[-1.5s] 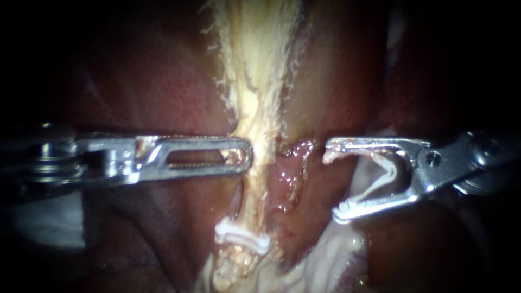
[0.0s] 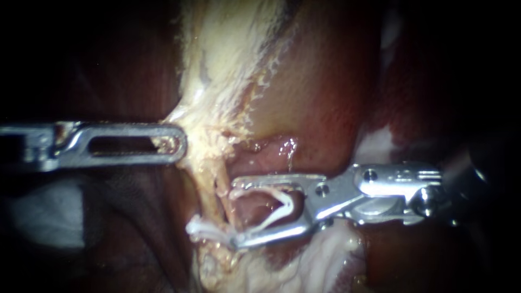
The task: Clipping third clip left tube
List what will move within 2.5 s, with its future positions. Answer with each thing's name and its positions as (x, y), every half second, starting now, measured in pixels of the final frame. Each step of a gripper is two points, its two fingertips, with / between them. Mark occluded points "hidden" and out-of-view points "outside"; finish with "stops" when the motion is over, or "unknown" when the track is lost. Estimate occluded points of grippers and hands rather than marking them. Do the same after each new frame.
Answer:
white surgical clip: (265, 212) (246, 219) (227, 225) (210, 230) (199, 222) (196, 208)
left gripper: (186, 144)/(182, 138) (188, 147)/(184, 141) (189, 150)/(186, 143) (190, 151)/(187, 144) (192, 152)/(189, 144) (195, 152)/(191, 145)
right gripper: (233, 187)/(233, 243) (215, 195)/(215, 250) (196, 202)/(197, 256) (177, 210)/(182, 263) (164, 204)/(171, 253) (160, 190)/(167, 237)

